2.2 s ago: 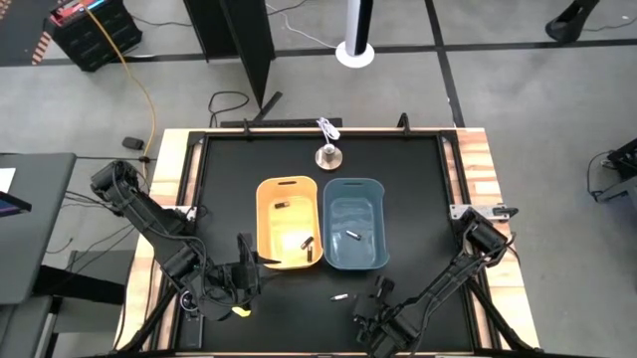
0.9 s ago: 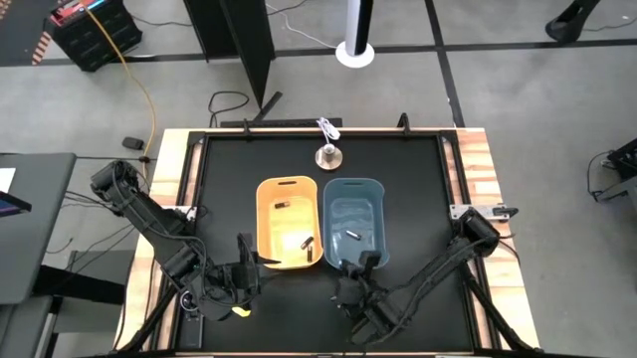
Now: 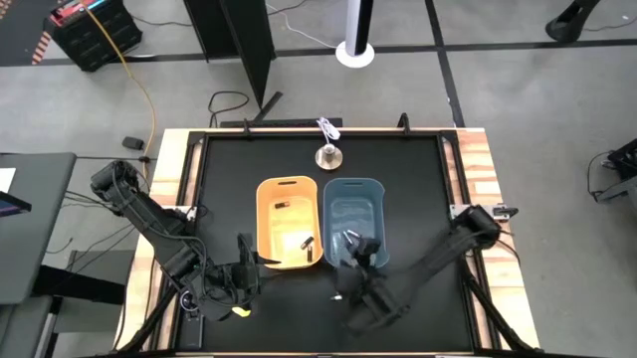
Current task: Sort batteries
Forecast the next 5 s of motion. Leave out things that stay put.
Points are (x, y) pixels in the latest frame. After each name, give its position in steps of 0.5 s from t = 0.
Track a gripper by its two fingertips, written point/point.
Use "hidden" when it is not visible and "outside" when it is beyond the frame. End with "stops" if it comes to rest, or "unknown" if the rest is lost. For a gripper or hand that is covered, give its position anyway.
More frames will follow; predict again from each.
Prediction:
silver battery: (339, 297) (339, 297) (339, 297) hidden hidden hidden hidden hidden hidden (324, 298) (327, 283)
right gripper: (340, 239)/(351, 234) (340, 302)/(345, 290) (335, 303)/(339, 291) (335, 303)/(339, 291) (335, 302)/(339, 291) (335, 302)/(338, 292) (334, 302)/(337, 294) (334, 301)/(336, 295) (330, 301)/(332, 295) (325, 301)/(327, 295) (325, 286)/(327, 280)

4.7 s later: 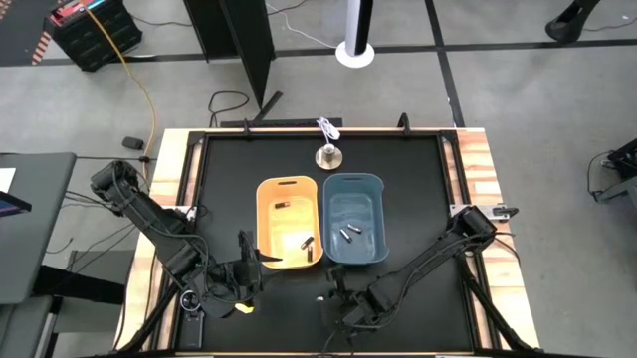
silver battery: (324, 298) (328, 277) hidden hidden hidden hidden (340, 247) stops
silver battery: (345, 235) (345, 235) (345, 235) (348, 230) (351, 224) (354, 221) (360, 216) (364, 213) stops
silver battery: (354, 229) (354, 229) (354, 229) hidden (364, 213) stops
left gripper: (284, 260)/(283, 271) (284, 260)/(283, 271) (284, 260)/(283, 271) (284, 260)/(283, 271) (289, 265)/(289, 274) (289, 254)/(289, 257) (266, 219)/(266, 221) (249, 212)/(249, 214) stops
right gripper: (322, 301)/(324, 295) (327, 277)/(330, 271) (332, 261)/(337, 257) (332, 264)/(338, 259) (326, 283)/(331, 277) (330, 263)/(331, 260) (370, 227)/(370, 225) (394, 221)/(394, 219) (399, 223)/(399, 221) stops

